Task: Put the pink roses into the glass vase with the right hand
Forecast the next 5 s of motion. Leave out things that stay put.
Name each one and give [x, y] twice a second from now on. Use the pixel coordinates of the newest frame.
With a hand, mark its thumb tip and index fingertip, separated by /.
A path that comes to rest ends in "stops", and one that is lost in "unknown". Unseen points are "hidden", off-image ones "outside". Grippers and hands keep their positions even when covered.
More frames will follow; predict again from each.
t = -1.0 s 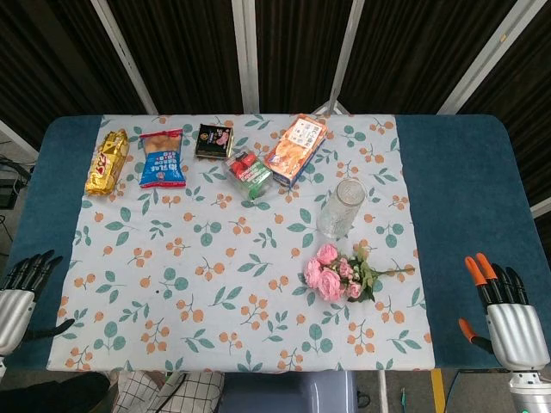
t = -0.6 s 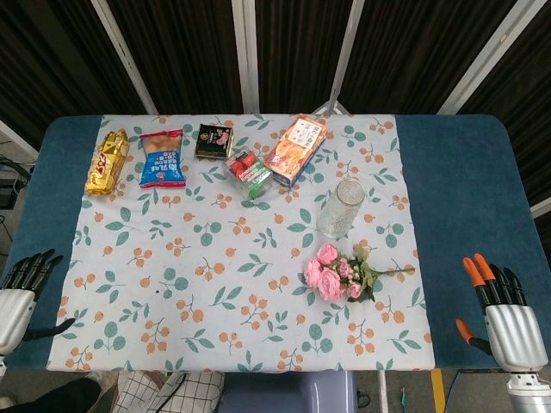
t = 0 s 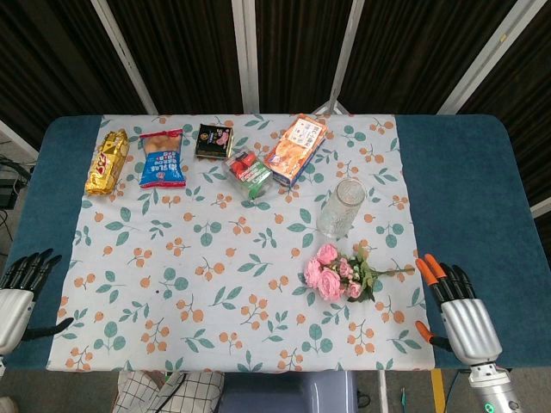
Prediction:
pink rose bouquet: [347, 274] [347, 274] [347, 274] [348, 273] [347, 275] [359, 264] [406, 191] [397, 137] [368, 128] [367, 139] [389, 159]
right robot hand: [418, 322]/[418, 259] [365, 305]/[359, 247] [346, 295]/[337, 239] [343, 289]/[340, 252] [338, 289]/[340, 256] [355, 279]/[361, 240] [396, 216]/[418, 181] [377, 159]/[406, 134] [348, 145]/[377, 124] [348, 151]/[375, 132] [370, 168]/[397, 157]

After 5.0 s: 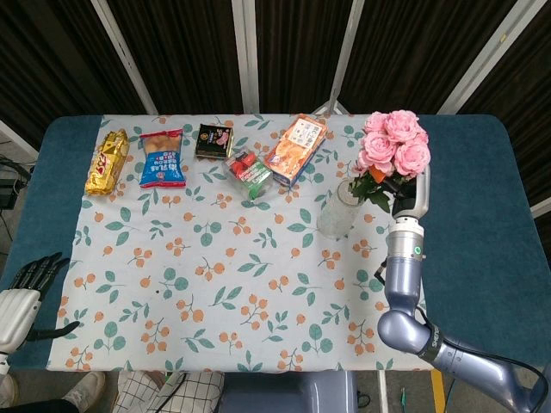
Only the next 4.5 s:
pink rose bouquet: [389, 159] [377, 163] [369, 168] [366, 166] [367, 166] [369, 170] [372, 183] [373, 187] stops
right robot hand: [370, 168]/[397, 157] [360, 170]/[386, 159] [352, 176]/[379, 164] [345, 177]/[377, 158] [342, 180]/[379, 155] [348, 196]/[383, 162] [351, 224]/[390, 183] [369, 243]/[405, 195] [417, 275]/[437, 216] [457, 303]/[465, 242]

